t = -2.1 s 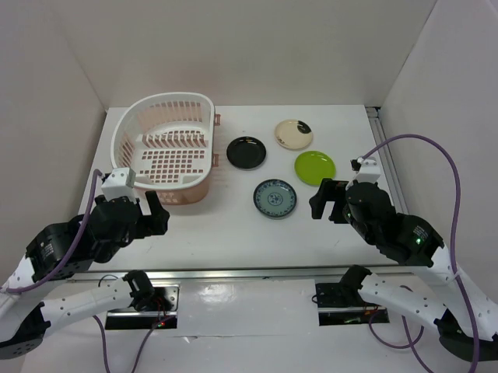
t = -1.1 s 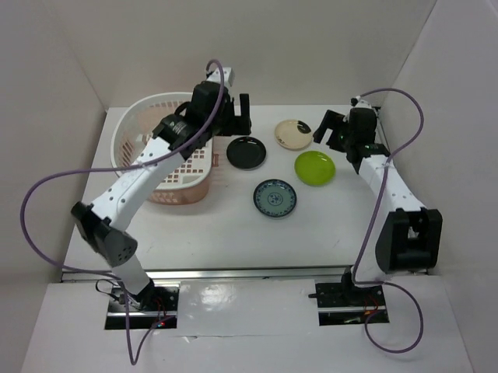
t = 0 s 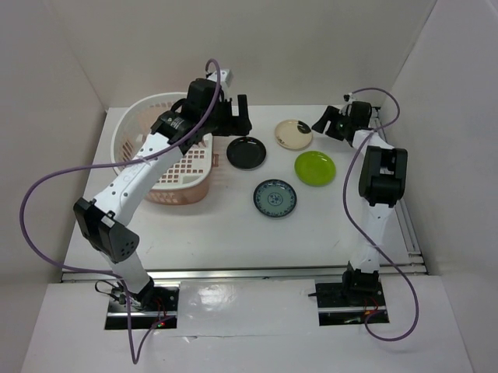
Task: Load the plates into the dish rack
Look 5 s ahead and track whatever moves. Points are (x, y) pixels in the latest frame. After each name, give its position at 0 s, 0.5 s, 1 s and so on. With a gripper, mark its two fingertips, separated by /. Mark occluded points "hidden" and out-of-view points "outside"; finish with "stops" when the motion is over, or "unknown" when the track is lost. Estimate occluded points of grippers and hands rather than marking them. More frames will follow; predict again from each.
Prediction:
cream plate with dark patch: (293, 134) (293, 134) (292, 135) (291, 133) (290, 116) (279, 104) (266, 121) (263, 124) (259, 121) (249, 116) (240, 112)
robot's left gripper: (224, 125)/(251, 126) (228, 136)/(254, 139) (233, 139)/(259, 143) (234, 140)/(260, 144) (244, 130)/(270, 134) (239, 122)/(264, 123) (239, 136)/(260, 137) (238, 126)/(257, 127) (239, 123)/(240, 123) (232, 117)/(232, 117) (174, 97)/(174, 97)
robot's right gripper: (313, 128)/(326, 133) (309, 133)/(318, 136) (304, 135)/(308, 137) (306, 135)/(306, 135) (312, 114)/(312, 114) (292, 100)/(292, 100) (282, 114)/(282, 114) (279, 115)/(279, 115) (277, 115)/(277, 115) (252, 121)/(262, 119) (248, 119)/(257, 118)

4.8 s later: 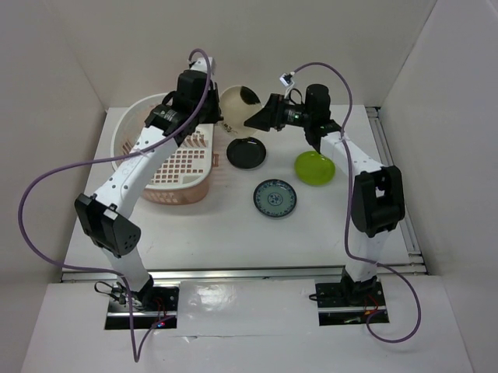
cream plate with dark patch: (240, 112) hidden (140, 104) (143, 110) (146, 119) (149, 126) stops
robot's left gripper: (217, 110)/(217, 110) (136, 96)/(136, 96) (127, 105)/(127, 105) (132, 108)/(132, 108) (134, 118)/(134, 118) (138, 125)/(138, 125) (141, 127)/(141, 127) (139, 129)/(140, 129) (133, 129)/(147, 130) (129, 121)/(154, 120) (151, 88)/(179, 87)
robot's right gripper: (245, 122)/(254, 121) (253, 114)/(267, 115) (260, 111)/(276, 113) (261, 112)/(277, 114) (260, 114)/(275, 117) (259, 116)/(274, 119) (258, 115)/(272, 118) (258, 115)/(271, 119) (258, 115)/(271, 118) (259, 117)/(274, 121) (261, 136)/(275, 140)

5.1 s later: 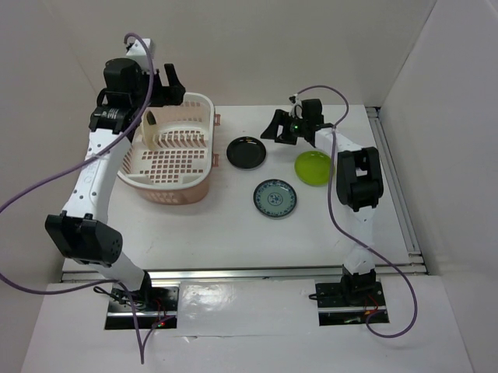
black plate: (246, 152) (246, 152) (246, 152) (245, 153) (249, 149) (258, 128) (255, 103) (237, 110) (232, 112) (219, 106) hidden
robot's left gripper: (157, 88)/(184, 88) (178, 99)/(200, 100) (180, 104)/(201, 104) (181, 104)/(201, 103) (180, 104)/(201, 103) (178, 104)/(199, 101) (194, 105)/(216, 102) (204, 106)/(222, 104) (216, 110)/(220, 109) (204, 102)/(205, 102) (160, 89)/(161, 89)
robot's right gripper: (262, 137)/(275, 141) (262, 149)/(273, 153) (262, 153)/(268, 155) (262, 155)/(264, 156) (263, 153)/(263, 153) (278, 134)/(278, 134) (270, 103)/(270, 103) (258, 110)/(258, 110) (250, 112)/(250, 112) (250, 109)/(259, 113) (264, 109)/(276, 115)

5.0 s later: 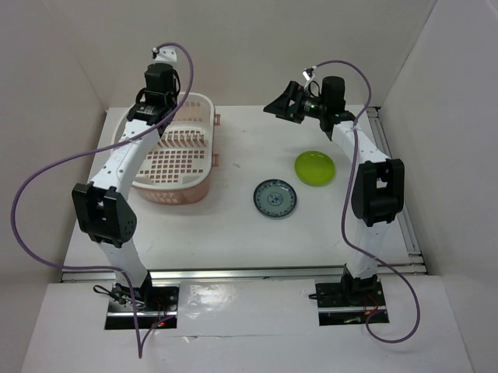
robot's left gripper: (159, 90)/(160, 90) (152, 101)/(153, 101) (152, 111)/(152, 111) (153, 118)/(154, 118) (158, 124)/(158, 124) (150, 121)/(165, 124) (154, 110)/(179, 114) (215, 93)/(230, 90) (238, 117)/(245, 110) stops
robot's right gripper: (264, 109)/(276, 115) (264, 110)/(275, 116) (263, 109)/(273, 116) (262, 110)/(272, 118) (262, 111)/(271, 119) (262, 111)/(271, 119) (267, 109)/(281, 115) (317, 149)/(335, 161) (323, 166)/(339, 180) (323, 168)/(332, 176) (330, 174)/(330, 174)

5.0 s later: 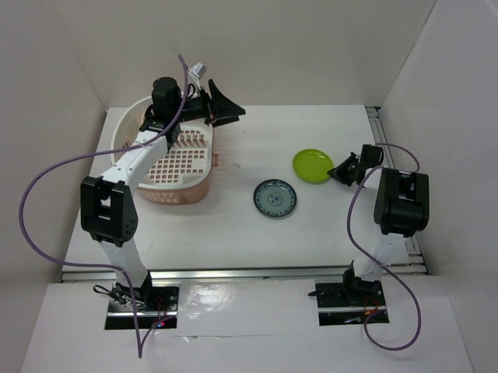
lime green plate: (313, 166) (298, 127) (266, 116) (255, 113) (242, 113) (187, 98) hidden hidden hidden hidden (175, 130)
robot's left gripper: (239, 118)/(245, 111) (244, 114)/(255, 109) (240, 118)/(256, 114) (242, 119)/(249, 117) (233, 116)/(236, 116) (175, 92)/(179, 92) (163, 107)/(167, 107) (168, 118)/(171, 118) (167, 124)/(170, 124) (168, 128)/(171, 128) (167, 131)/(176, 131)
robot's right gripper: (330, 173)/(330, 173) (317, 134)/(317, 134) (289, 117)/(289, 117) (274, 113)/(274, 113) (264, 111)/(278, 116) (267, 111)/(281, 116) (266, 116)/(280, 121) (264, 116)/(277, 122) stops

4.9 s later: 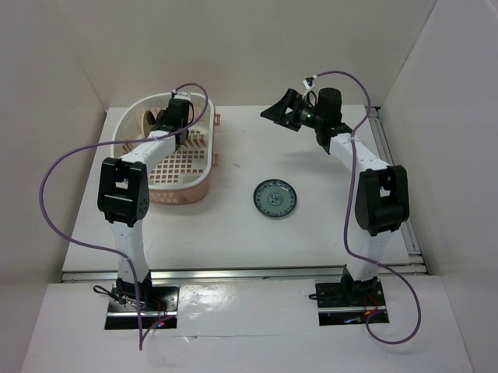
blue patterned plate: (275, 198) (275, 198) (275, 198) (275, 198) (274, 197) (270, 178) (264, 135) (255, 126) (247, 118) (225, 93) (193, 90)
robot's left gripper: (169, 131)/(175, 132) (161, 123)/(184, 126) (177, 101)/(202, 101) (197, 97)/(218, 95) (200, 101)/(220, 99) (201, 102)/(220, 101) (210, 108)/(229, 106) (220, 117)/(237, 115) (235, 118)/(235, 118) (210, 91)/(210, 91) (168, 88)/(168, 88)
robot's right gripper: (262, 114)/(274, 120) (262, 117)/(275, 123) (286, 150)/(302, 159) (287, 184)/(299, 191) (291, 191)/(295, 194) (291, 188)/(291, 188) (286, 134)/(286, 134) (278, 124)/(278, 124) (273, 120)/(275, 120) (270, 118)/(287, 125) (271, 147)/(290, 153)

